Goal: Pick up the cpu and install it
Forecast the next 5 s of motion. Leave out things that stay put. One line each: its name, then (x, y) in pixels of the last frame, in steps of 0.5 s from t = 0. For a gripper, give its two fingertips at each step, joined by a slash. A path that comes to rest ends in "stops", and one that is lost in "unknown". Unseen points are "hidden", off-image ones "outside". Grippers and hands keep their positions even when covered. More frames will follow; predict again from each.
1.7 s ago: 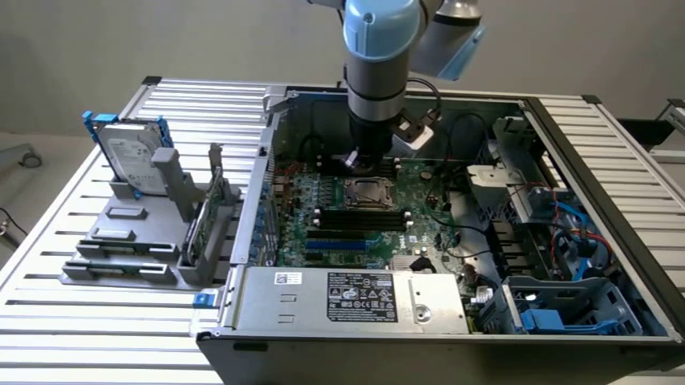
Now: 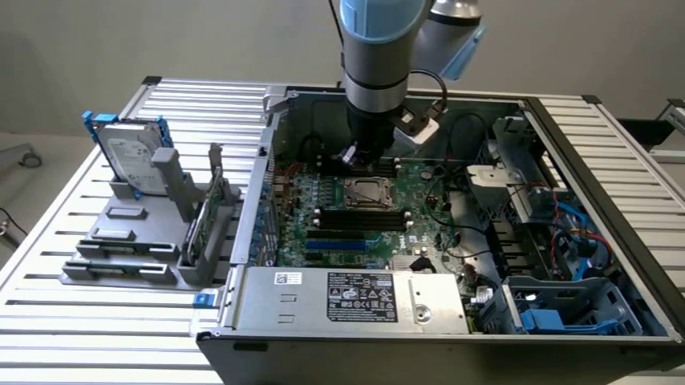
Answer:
gripper: (371, 168)/(371, 168) (371, 176)/(371, 176) (368, 180)/(368, 180) (364, 180)/(365, 180) (357, 182)/(358, 181) (354, 182)/(355, 182) (355, 187)/(355, 187) (351, 191)/(351, 190) (349, 191)/(349, 191) (345, 192)/(345, 192) (343, 195)/(344, 195)

